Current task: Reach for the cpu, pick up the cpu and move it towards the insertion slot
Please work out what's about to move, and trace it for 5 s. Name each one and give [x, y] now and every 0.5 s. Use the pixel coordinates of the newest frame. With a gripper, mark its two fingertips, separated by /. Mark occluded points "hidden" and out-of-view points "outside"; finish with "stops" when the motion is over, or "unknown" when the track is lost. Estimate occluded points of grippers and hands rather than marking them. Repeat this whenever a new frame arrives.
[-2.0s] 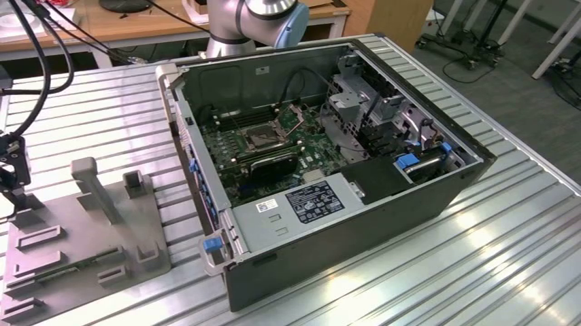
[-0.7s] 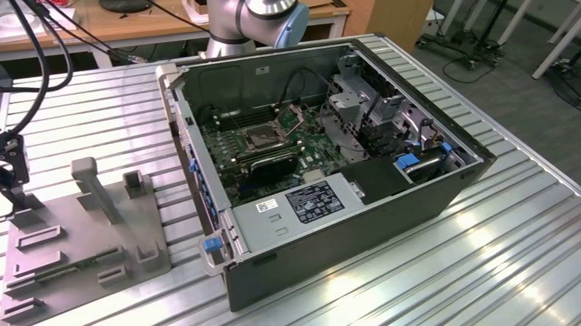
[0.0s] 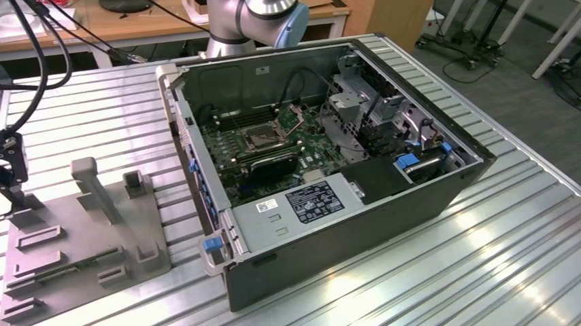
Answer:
gripper: [20, 201]/outside [19, 200]/outside [18, 199]/outside [17, 198]/outside [16, 197]/outside [15, 196]/outside [14, 195]/outside stops

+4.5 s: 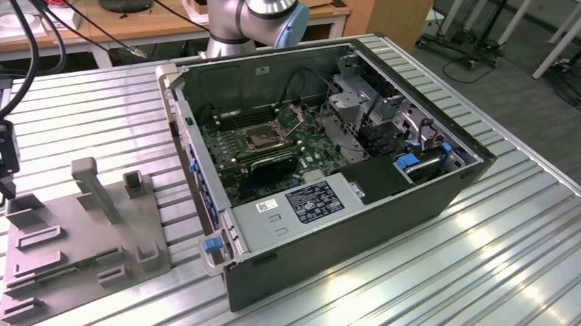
gripper: [12, 193]/outside [11, 192]/outside [10, 190]/outside [8, 189]/outside [7, 188]/outside [6, 187]/outside [6, 187]/outside stops

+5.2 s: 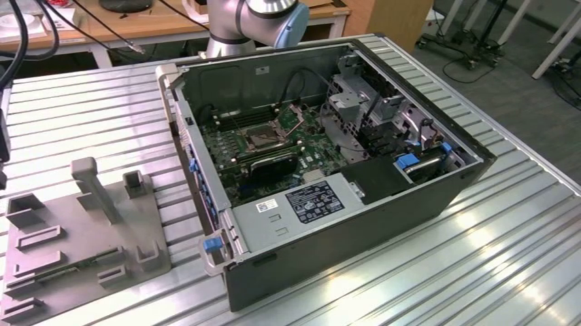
gripper: [3, 184]/outside [2, 183]/outside [1, 182]/outside outside outside outside outside outside outside stops

